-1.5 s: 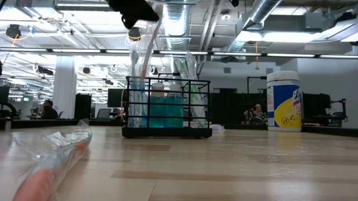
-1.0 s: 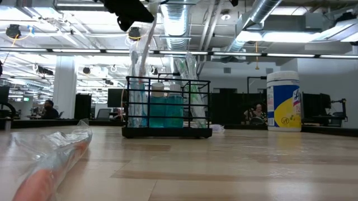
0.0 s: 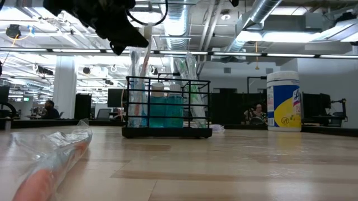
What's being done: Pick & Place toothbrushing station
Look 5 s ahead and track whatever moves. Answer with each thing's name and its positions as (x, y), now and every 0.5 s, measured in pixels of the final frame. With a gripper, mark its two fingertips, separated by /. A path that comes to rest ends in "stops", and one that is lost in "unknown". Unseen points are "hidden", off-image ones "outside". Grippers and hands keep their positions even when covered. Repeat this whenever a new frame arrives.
wrapped orange toothbrush with yellowish bristles: (142, 70) (138, 73) (133, 75) (133, 75) (134, 76) (134, 76) (134, 76) (134, 76) (134, 76) (136, 76) (138, 76)
wrapped orange and grey toothbrush: (55, 162) (55, 162) (55, 162) (55, 162) (55, 162) (55, 162) (55, 162) (55, 162) (55, 162) (62, 160) (68, 158)
robot's left gripper: (147, 46)/(147, 46) (141, 58)/(141, 58) (129, 60)/(127, 57) (133, 60)/(123, 37) (107, 76)/(106, 57) (66, 94)/(92, 74) (69, 108)/(106, 87) (61, 119)/(102, 98) (46, 142)/(94, 122) (88, 140)/(105, 131) (107, 132)/(108, 132)

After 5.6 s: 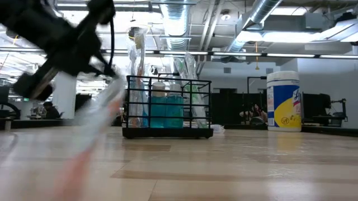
wrapped orange toothbrush with yellowish bristles: (138, 76) (138, 76) (138, 76) (140, 76) (147, 75) stops
wrapped orange and grey toothbrush: (91, 136) (115, 49) (120, 31) (132, 19) (144, 20) (141, 39) (145, 54) (138, 73) (136, 78) stops
robot's left gripper: (123, 83)/(123, 83) outside outside outside outside outside outside (162, 17)/(162, 17) (161, 15)/(163, 7) (156, 17)/outside outside
robot's right gripper: outside outside outside outside outside outside outside outside outside outside outside/(231, 4)

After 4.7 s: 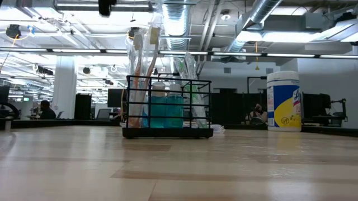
wrapped grey toothbrush: (211, 128) (211, 128) (211, 128) (211, 128) (211, 128) (211, 128) (211, 128) (211, 128) (211, 128) (211, 128) (195, 99)
robot's right gripper: outside (226, 34)/(227, 39) (222, 95)/(224, 101) (214, 100)/(216, 105) (221, 100)/(226, 103) (215, 109)/(222, 112) (211, 108)/(219, 111) (212, 116)/(220, 119) (212, 123)/(219, 125) (212, 130)/(217, 131) (214, 124)/(214, 124)

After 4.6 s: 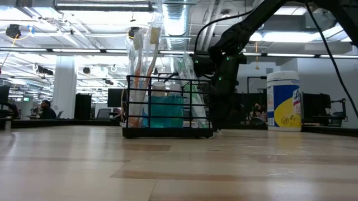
wrapped grey toothbrush: (210, 128) (191, 91) (172, 54) (153, 17) (152, 13) (151, 9) (150, 6) (150, 6) (149, 4) (147, 3) hidden
robot's left gripper: outside outside outside outside (143, 13)/(144, 22) outside/(142, 8) outside/(145, 4) outside outside/(143, 0) (142, 0)/(142, 0) outside
robot's right gripper: (214, 130)/(215, 131) (215, 116)/(215, 116) (194, 42)/(194, 42) outside outside outside outside outside outside outside outside

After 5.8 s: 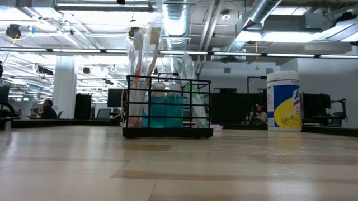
robot's left gripper: outside outside outside outside outside outside outside outside (132, 62)/(135, 63) (124, 63)/(126, 66) (124, 64)/(126, 66)

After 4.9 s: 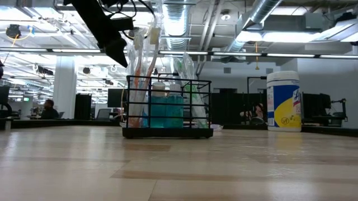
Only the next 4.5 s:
wrapped grey toothbrush: hidden (272, 2) (223, 22) (216, 19) (213, 27) (209, 35) (205, 43) (199, 67) (196, 83) (200, 77)
robot's left gripper: (124, 64)/(126, 66) (122, 64)/(124, 66) (129, 63)/(132, 64) (132, 60)/(135, 61) (133, 60)/(136, 61) (134, 59)/(137, 60) stops
robot's right gripper: outside outside (227, 18)/(227, 18) (219, 16)/(219, 16) (213, 37)/(213, 37) (213, 32)/(213, 32) (208, 41)/(208, 41) (203, 57)/(203, 57) (200, 74)/(200, 74) (209, 58)/(209, 58)

